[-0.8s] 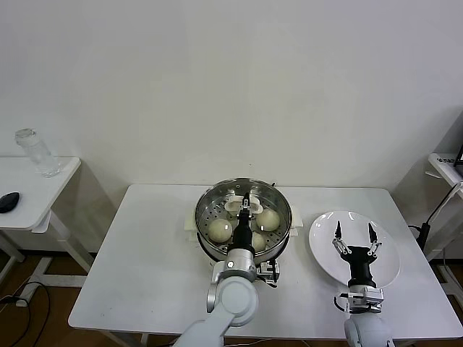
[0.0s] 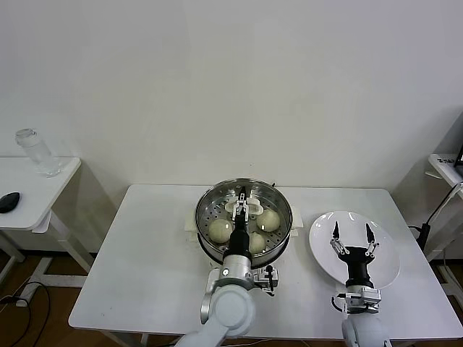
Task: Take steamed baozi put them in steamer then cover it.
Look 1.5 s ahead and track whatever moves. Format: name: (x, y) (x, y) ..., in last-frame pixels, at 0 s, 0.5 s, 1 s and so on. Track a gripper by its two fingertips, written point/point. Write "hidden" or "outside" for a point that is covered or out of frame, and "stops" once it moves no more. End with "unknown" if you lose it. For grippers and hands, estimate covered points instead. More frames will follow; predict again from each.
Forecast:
robot's left gripper: (243, 187)/(245, 205) (223, 184)/(231, 206) (149, 187)/(177, 202) (126, 210)/(157, 219)
robot's right gripper: (370, 225)/(339, 223) (369, 226)/(338, 224) (365, 231)/(335, 227) (357, 239)/(329, 235)

